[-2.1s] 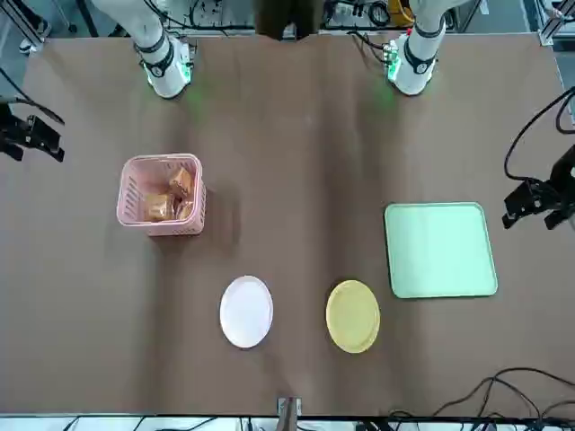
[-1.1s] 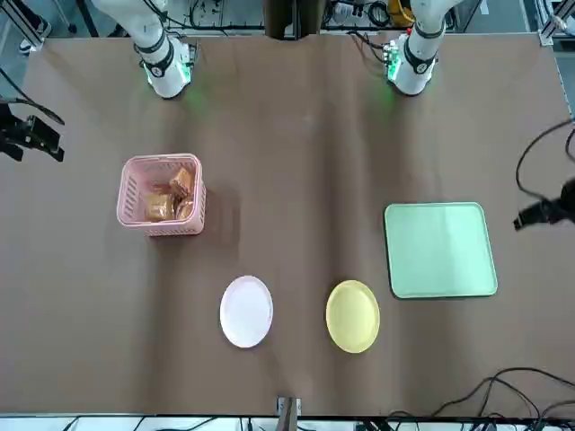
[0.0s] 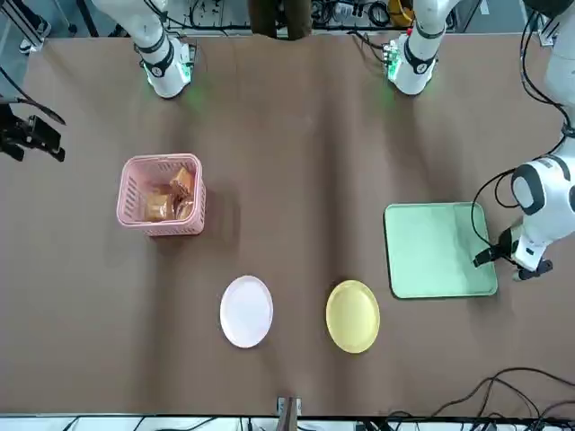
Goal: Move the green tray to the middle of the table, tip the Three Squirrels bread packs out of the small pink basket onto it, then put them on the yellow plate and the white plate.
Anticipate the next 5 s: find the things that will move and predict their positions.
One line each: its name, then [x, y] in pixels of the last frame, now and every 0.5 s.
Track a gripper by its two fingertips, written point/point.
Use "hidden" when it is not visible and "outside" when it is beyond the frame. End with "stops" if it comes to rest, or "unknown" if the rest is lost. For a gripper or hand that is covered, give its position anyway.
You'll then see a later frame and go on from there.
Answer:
green tray: [440, 250] [436, 250] [424, 232] [410, 208] [364, 191] [325, 194] [310, 196] stops
left gripper: [63, 161]/[21, 160] [63, 161]/[21, 160] [63, 161]/[21, 160] [63, 161]/[21, 160] [65, 160]/[22, 160] [68, 159]/[27, 159] [74, 158]/[34, 159] [81, 158]/[42, 160] [132, 161]/[99, 167] [188, 169]/[165, 178] [216, 184]/[193, 191]
right gripper: [474, 264]/[481, 257] [481, 261]/[484, 256] [471, 240]/[473, 236] [456, 215]/[458, 211] [409, 208]/[411, 204] [370, 206]/[372, 202] [375, 214]/[378, 208] [409, 227]/[415, 220] [456, 224]/[464, 216] [480, 221]/[489, 213] [513, 207]/[535, 199]

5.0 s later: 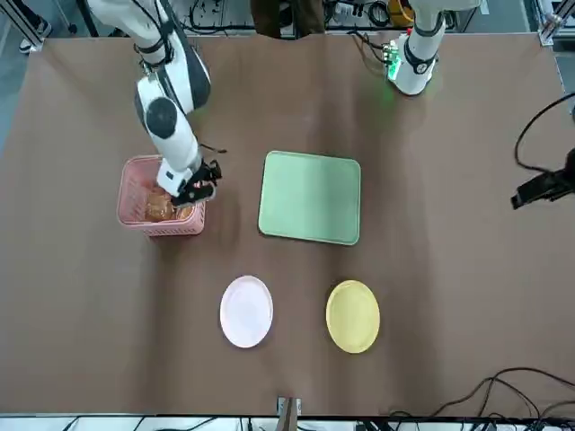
small pink basket: [162, 195] [162, 195] [165, 200] [169, 210] [179, 204] [235, 189] [281, 181] [314, 177] [325, 168] [332, 159] [341, 162]
wrapped bread pack: [159, 207] [159, 207] [163, 212] [165, 223] [171, 215] [224, 195] [268, 185] [300, 183] [309, 178] [316, 174] [321, 175]
wrapped bread pack: hidden hidden hidden hidden hidden [269, 163] [286, 162] [316, 160] [324, 154] [325, 149] hidden
wrapped bread pack: [184, 210] [184, 210] [187, 213] [189, 218] [195, 210] [244, 190] [285, 180] [316, 178] [323, 176] hidden hidden
wrapped bread pack: [164, 195] [164, 195] [165, 196] hidden hidden [252, 174] [271, 172] [302, 169] [311, 165] [314, 162] hidden
left gripper: [216, 184]/[193, 191] [213, 187]/[195, 191] [208, 188]/[202, 189] [208, 189]/[202, 190] [221, 177]/[216, 179] [268, 155]/[263, 157] [308, 145]/[302, 147] [337, 143]/[332, 146] [345, 137]/[340, 140] [347, 130]/[342, 134] [350, 130]/[346, 134]
right gripper: [513, 207]/[535, 199] [532, 194]/[570, 185] [536, 190]/[572, 180] [544, 188]/[573, 178] [549, 188]/[573, 178] [547, 190]/[573, 180] [542, 193]/[573, 183] [537, 197]/[572, 186] [535, 199]/[569, 188] stops

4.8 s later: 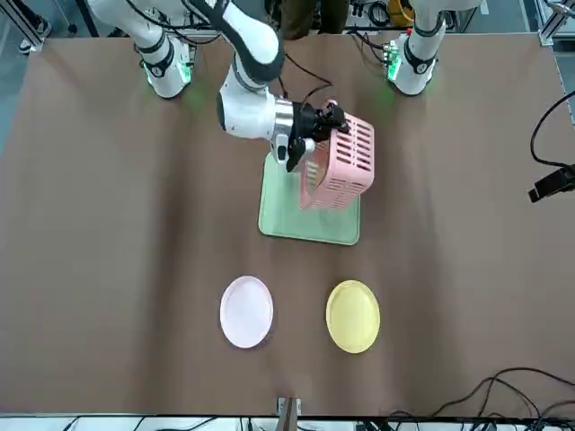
small pink basket: [338, 160] [345, 166] [351, 169] [354, 170] [355, 170] [349, 170] [347, 169] [342, 172] [344, 175] [348, 179] [354, 180]
wrapped bread pack: [321, 175] hidden hidden hidden hidden [309, 196] [275, 213] stops
wrapped bread pack: hidden hidden hidden hidden hidden hidden [318, 195] [316, 199] [314, 202] [313, 206] [313, 208]
left gripper: [349, 128]/[345, 132] [351, 133]/[348, 137] [353, 135]/[350, 139] [354, 135]/[351, 140] [352, 135]/[350, 140] [345, 134]/[343, 138] [341, 133]/[340, 138] [332, 136]/[331, 140] [333, 138]/[332, 143] [336, 140]/[335, 145] [341, 141]/[341, 145]
right gripper: [532, 201]/[566, 190] [530, 202]/[565, 191] [527, 202]/[563, 192] [525, 202]/[560, 193] [523, 202]/[559, 193] [522, 200]/[558, 191] [521, 199]/[557, 190] [521, 199]/[557, 190] [513, 200]/[552, 192] [504, 200]/[545, 195] [496, 200]/[539, 197]

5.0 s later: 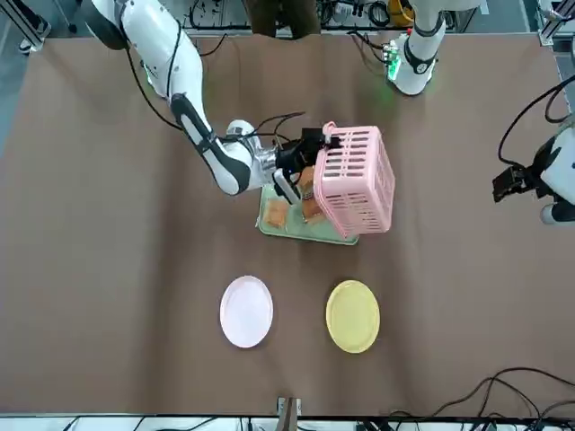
small pink basket: [354, 180] [359, 188] [367, 184] [369, 187] [372, 186] [374, 185] [374, 188] [375, 182] [360, 173] [325, 187] [275, 207]
left gripper: [341, 141]/[341, 145] [350, 151]/[349, 155] [359, 146]/[358, 151] [362, 150]/[361, 154] [366, 148]/[365, 153] [368, 148]/[367, 153] [368, 151]/[367, 155] [368, 144]/[367, 149] [354, 134]/[352, 138] [323, 145]/[320, 149] [276, 168]/[273, 173]
right gripper: [496, 200]/[539, 197] [477, 199]/[519, 198] [454, 196]/[492, 197] [447, 199]/[485, 200] [444, 200]/[482, 201] [441, 199]/[478, 200] [438, 198]/[473, 199] [436, 210]/[470, 213] [433, 218]/[465, 219] [409, 208]/[436, 208] [382, 212]/[409, 210]

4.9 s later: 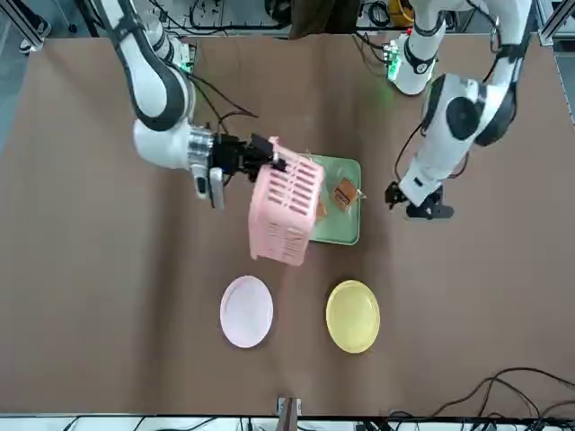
small pink basket: [286, 205] [231, 217] [196, 212] [166, 203] [135, 193] [129, 191] stops
left gripper: [286, 164]/[283, 169] [239, 184]/[235, 187] [213, 185]/[209, 188] [192, 181]/[188, 184] [172, 178]/[168, 180] [170, 179]/[163, 182] [173, 183]/[163, 185] [175, 186]/[163, 189] [135, 187]/[110, 187] [95, 180]/[60, 177] [67, 144]/[26, 139]
right gripper: [391, 208]/[418, 207] [347, 226]/[372, 224] [341, 221]/[364, 220] [344, 211]/[365, 210] [346, 201]/[366, 200] [333, 203]/[353, 201] [316, 208]/[337, 206] [299, 213]/[320, 211] [301, 210]/[319, 209] [308, 212]/[323, 212] [331, 231]/[347, 232]

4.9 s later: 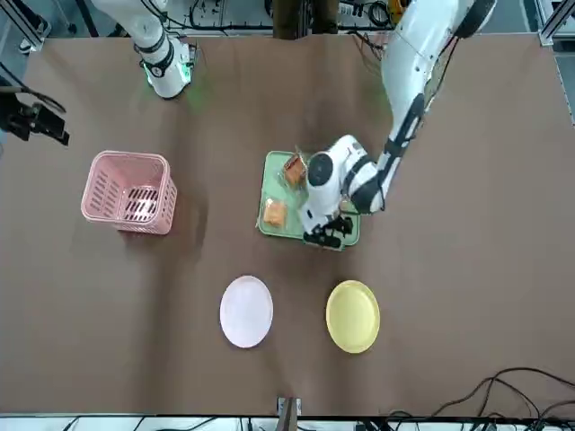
right gripper: [329, 228]/[344, 229] [339, 241]/[358, 243] [341, 243]/[363, 247] [312, 204]/[334, 208] [293, 177]/[311, 182] [293, 179]/[315, 185] [308, 189]/[333, 193] [373, 219]/[403, 218] [403, 218]/[439, 217] [429, 210]/[467, 209] [455, 201]/[496, 201]

